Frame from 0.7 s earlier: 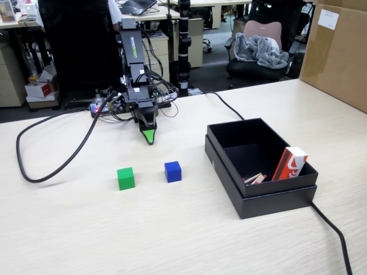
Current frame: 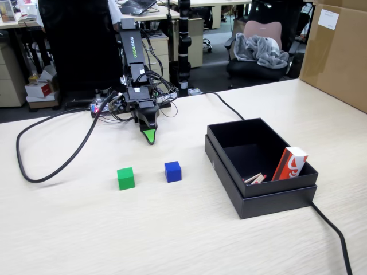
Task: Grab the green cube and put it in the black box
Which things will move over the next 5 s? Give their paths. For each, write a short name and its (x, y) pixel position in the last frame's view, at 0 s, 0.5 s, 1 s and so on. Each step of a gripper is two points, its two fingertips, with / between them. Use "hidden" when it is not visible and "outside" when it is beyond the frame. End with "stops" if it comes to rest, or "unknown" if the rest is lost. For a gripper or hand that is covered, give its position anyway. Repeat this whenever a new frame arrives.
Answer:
green cube: (126, 179) (126, 179) (126, 179) (126, 179) (126, 179) (126, 179) (126, 179) (126, 179) (127, 180) (129, 176) (142, 152)
black robot gripper: (151, 143)/(151, 142) (151, 143)/(154, 134) (148, 138)/(152, 127) (140, 131)/(142, 124) (133, 139)/(133, 133) (126, 156)/(125, 160) (124, 167)/(121, 175) (125, 173)/(122, 183) (127, 175)/(128, 186) (129, 172)/(131, 183) (141, 149)/(145, 160)

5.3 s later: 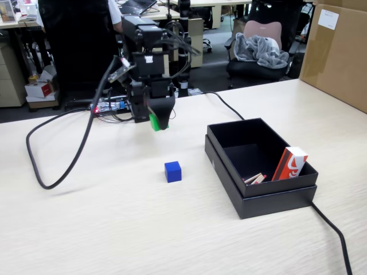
green cube: (159, 120) (235, 109) (236, 143) (237, 148) (237, 153) stops
black robot gripper: (158, 119)/(163, 128) (230, 112)/(245, 112) (234, 140)/(245, 144) (228, 123)/(245, 114) (221, 106)/(245, 84) (169, 116)/(179, 96) (156, 139)/(158, 127) (154, 146)/(157, 131) (152, 145)/(154, 140) (152, 144)/(153, 143) (152, 144)/(153, 143)

